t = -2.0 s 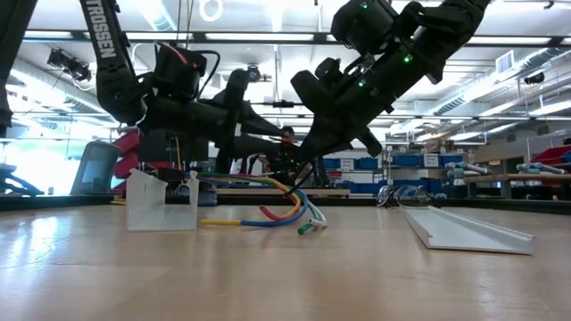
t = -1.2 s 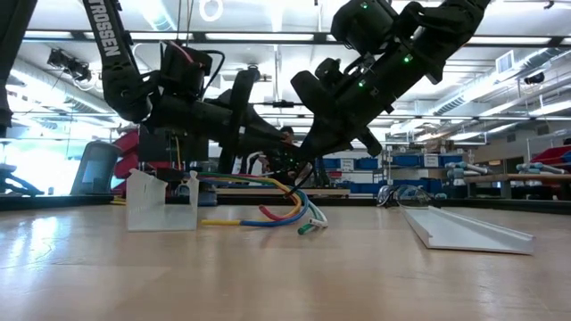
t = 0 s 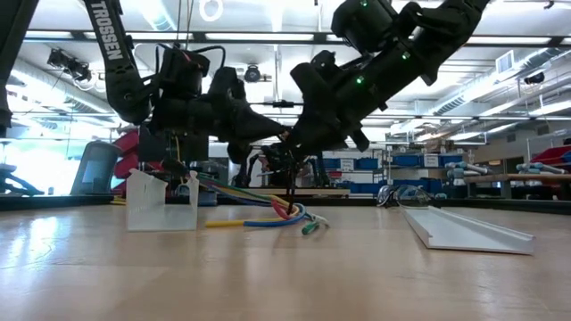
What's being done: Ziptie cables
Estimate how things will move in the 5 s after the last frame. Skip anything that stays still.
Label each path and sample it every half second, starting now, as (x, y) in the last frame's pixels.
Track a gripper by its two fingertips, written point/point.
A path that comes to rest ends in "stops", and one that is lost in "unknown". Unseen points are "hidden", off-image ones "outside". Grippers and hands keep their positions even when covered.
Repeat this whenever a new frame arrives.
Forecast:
multicolored cable bundle: (254, 204) (254, 204) (255, 205) (255, 205) (262, 208) (277, 213) (285, 214) stops
black zip tie: (293, 172) (289, 169) (287, 166) (285, 165) (287, 161) (296, 158) (301, 158) (301, 156) (302, 152) (302, 140) (302, 140)
robot's left gripper: (285, 129)/(285, 129) (285, 120)/(285, 120) (285, 119)/(285, 119) (282, 116)/(282, 116) (282, 105)/(282, 105) (287, 96)/(287, 96) (286, 97)/(286, 97) (286, 106)/(285, 99) (277, 105)/(274, 98) (262, 125)/(259, 120) (225, 185)/(224, 185)
robot's right gripper: (284, 145)/(294, 152) (286, 146)/(286, 147) (275, 162)/(277, 163) (276, 169)/(276, 169) (289, 188)/(289, 188) (307, 205)/(307, 205) (320, 214)/(320, 214) (302, 202)/(309, 204) (304, 158)/(313, 162) (308, 151)/(316, 157) (303, 143)/(311, 150)

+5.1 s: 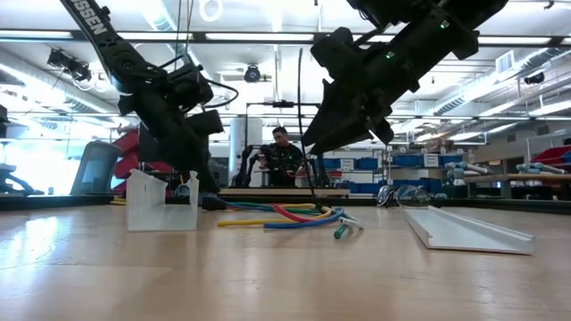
multicolored cable bundle: (285, 215) (287, 215) (288, 215) (299, 210) (323, 198) (311, 188) (286, 181) (253, 184) (224, 186) (192, 189) (178, 191)
black zip tie: (302, 140) (307, 139) (312, 137) (332, 133) (376, 123) (352, 107) (297, 98) (201, 112) (163, 113) (128, 115) (111, 125)
white slotted cable duct: (162, 201) (164, 201) (166, 202) (167, 202) (167, 202) (167, 202) (165, 202) (153, 202) stops
robot's left gripper: (218, 192)/(217, 191) (213, 200)/(211, 200) (210, 208)/(209, 208) (228, 196)/(228, 196) (230, 147)/(229, 146) (160, 96)/(157, 93) (86, 138)/(83, 136) (81, 143)/(78, 143) (111, 116)/(109, 116) (126, 121)/(124, 121) (124, 123)/(123, 123)
robot's right gripper: (303, 143)/(312, 149) (304, 142)/(312, 149) (312, 151)/(320, 157) (359, 181)/(359, 181) (401, 197)/(401, 197) (412, 197)/(412, 197) (398, 174)/(398, 174) (385, 154)/(385, 154) (310, 181)/(310, 181) (248, 184)/(248, 184) (124, 138)/(124, 138)

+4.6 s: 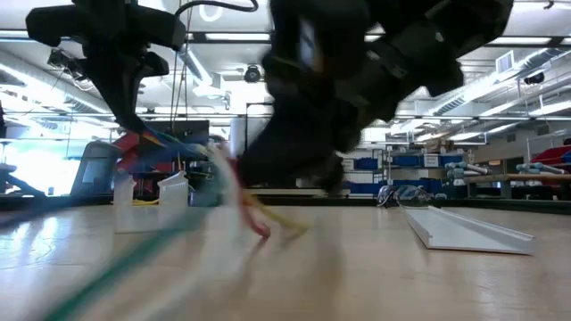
multicolored cable bundle: (186, 189) (177, 191) (168, 193) (163, 194) (172, 195) (183, 197) (196, 202) (208, 207) (214, 211) (209, 211) (203, 211)
black zip tie: (120, 116) (109, 127) (97, 139) (95, 146) (130, 136) (158, 127) (175, 122) (192, 117) (198, 114) (188, 115) (178, 116)
white slotted cable duct: (151, 202) (154, 202) (158, 202) (161, 201) (164, 198) stops
robot's left gripper: (127, 121)/(125, 121) (120, 125)/(118, 125) (98, 152)/(97, 152) (107, 159)/(105, 160) (120, 160)/(118, 160) (136, 160)/(135, 160) (125, 148)/(124, 148) (116, 146)/(115, 147) (123, 146)/(122, 147) (123, 146)/(122, 147) (128, 146)/(127, 147)
robot's right gripper: (224, 179)/(224, 179) (130, 156)/(130, 156) (182, 155)/(182, 155) (186, 165)/(198, 175) (208, 186)/(218, 191) (261, 221)/(261, 221) (300, 187)/(300, 187) (257, 159)/(257, 159) (247, 160)/(255, 168) (238, 155)/(251, 174) (226, 146)/(234, 162)

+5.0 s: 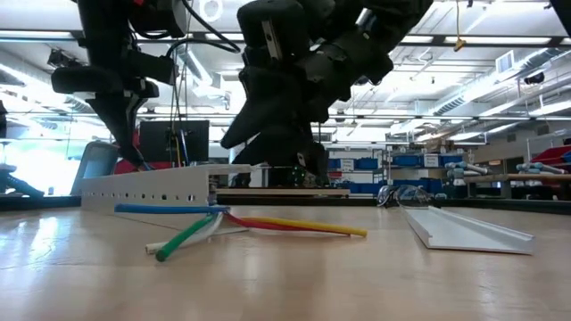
multicolored cable bundle: (203, 211) (188, 211) (184, 212) (187, 213) (187, 213) (187, 213) (187, 213) (187, 213) (187, 213) (187, 213) (194, 214)
black zip tie: (178, 116) (170, 119) (161, 123) (152, 128) (151, 127) (150, 127) (149, 127) (149, 127) (149, 127) (149, 127) (173, 134)
white slotted cable duct: (161, 195) (157, 196) (151, 197) (143, 198) (143, 198) (143, 198) (143, 198) (143, 198) (143, 198) (143, 198) (156, 196)
robot's left gripper: (128, 146)/(127, 147) (132, 147)/(131, 147) (132, 144)/(131, 144) (137, 122)/(136, 123) (112, 127)/(110, 127) (112, 132)/(112, 131) (82, 157)/(82, 156) (80, 155)/(80, 153) (52, 178)/(52, 177) (62, 223)/(63, 223) (112, 220)/(113, 219)
robot's right gripper: (226, 146)/(234, 162) (197, 156)/(201, 167) (234, 192)/(234, 192) (266, 141)/(266, 142) (319, 177)/(319, 177) (365, 190)/(365, 190) (320, 164)/(320, 164) (293, 161)/(293, 161) (284, 149)/(284, 149) (224, 176)/(224, 176) (198, 181)/(198, 181)

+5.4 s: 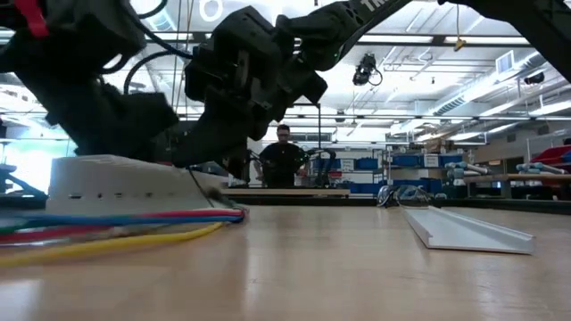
white slotted cable duct: (138, 191) (148, 191) (155, 192) (155, 192) (156, 192) (159, 192) (156, 192) stops
robot's left gripper: (160, 207)/(162, 206) (146, 167)/(147, 166) (158, 150)/(159, 149) (185, 168)/(186, 167) (197, 166)/(198, 166) (186, 186)/(187, 186) (175, 191)/(176, 191) (139, 211)/(140, 211) (155, 156)/(156, 156) (151, 124)/(152, 124) (142, 128)/(143, 128)
robot's right gripper: (176, 156)/(176, 156) (195, 161)/(195, 161) (259, 173)/(259, 173) (260, 185)/(260, 185) (259, 184)/(259, 184) (260, 185)/(260, 185) (260, 185)/(260, 185) (260, 185)/(260, 185) (264, 187)/(264, 187) (264, 184)/(265, 185) (239, 199)/(246, 207)

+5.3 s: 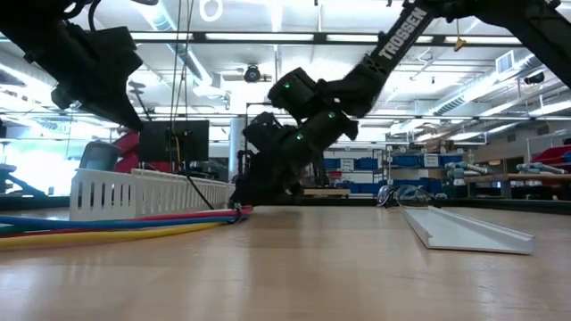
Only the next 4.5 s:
multicolored cable bundle: (166, 220) (169, 220) (167, 220) (191, 207) (215, 193) (233, 180) (227, 168) (222, 164) (222, 167) (226, 179)
black zip tie: (183, 167) (184, 167) (183, 167) (199, 152) (215, 137) (225, 123) (212, 111) (196, 111) (200, 123) (223, 143)
white slotted cable duct: (154, 195) (155, 195) (155, 195) (160, 194) (165, 193) stops
robot's left gripper: (141, 128)/(142, 128) (142, 129)/(143, 129) (146, 127)/(147, 127) (145, 128)/(146, 128) (142, 128)/(143, 128) (135, 129)/(136, 129) (128, 135)/(129, 135) (136, 135)/(137, 135) (169, 108)/(170, 107) (169, 104)/(170, 101)
robot's right gripper: (238, 204)/(246, 210) (245, 200)/(253, 200) (240, 229)/(249, 229) (272, 180)/(272, 180) (251, 100)/(251, 100) (241, 95)/(241, 95) (218, 62)/(218, 62) (200, 49)/(200, 49) (201, 59)/(201, 59) (226, 92)/(226, 92)

